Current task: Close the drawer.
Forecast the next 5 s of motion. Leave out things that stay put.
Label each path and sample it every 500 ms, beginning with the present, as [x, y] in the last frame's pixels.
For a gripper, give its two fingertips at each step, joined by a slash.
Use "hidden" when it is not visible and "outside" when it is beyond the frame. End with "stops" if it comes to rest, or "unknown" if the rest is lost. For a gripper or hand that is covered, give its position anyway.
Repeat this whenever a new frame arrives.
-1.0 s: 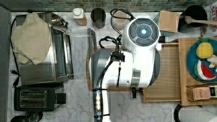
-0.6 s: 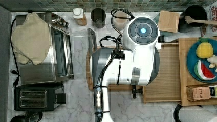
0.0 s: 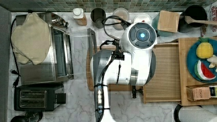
wooden drawer with black handle: [161, 72] [161, 72] [161, 72] [161, 72] [163, 72] [168, 72] [176, 72] [192, 71] [196, 71] stops
gripper: [127, 50]/[124, 49] [124, 58]/[121, 58] [124, 62]/[121, 62] [125, 67]/[122, 66] [128, 69]/[125, 69] [136, 69]/[133, 69] [147, 69]/[144, 69] [166, 68]/[164, 68] [169, 68]/[166, 67] stops

